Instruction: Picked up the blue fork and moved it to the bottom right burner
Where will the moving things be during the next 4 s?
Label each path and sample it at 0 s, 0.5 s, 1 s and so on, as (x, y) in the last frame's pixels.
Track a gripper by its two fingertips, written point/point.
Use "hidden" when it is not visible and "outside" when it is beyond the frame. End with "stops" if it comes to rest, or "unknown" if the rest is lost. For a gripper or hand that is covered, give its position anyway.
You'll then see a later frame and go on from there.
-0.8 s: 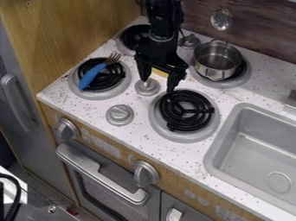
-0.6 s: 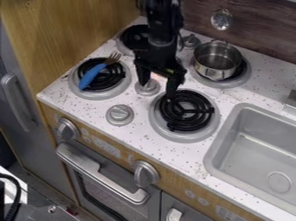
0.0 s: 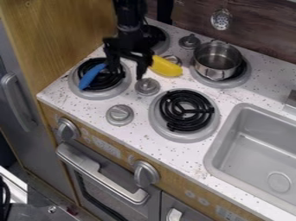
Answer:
blue-handled fork: (99, 72) (99, 72) (99, 72) (97, 71) (110, 70) (144, 83) (178, 106) (186, 110) (186, 110)
black robot gripper: (113, 72)/(139, 79) (96, 67)/(121, 74) (85, 70)/(109, 78) (84, 72)/(101, 77) (100, 69)/(112, 74) (135, 80)/(147, 86) (170, 101)/(182, 109) (176, 108)/(194, 118) (168, 107)/(203, 120)

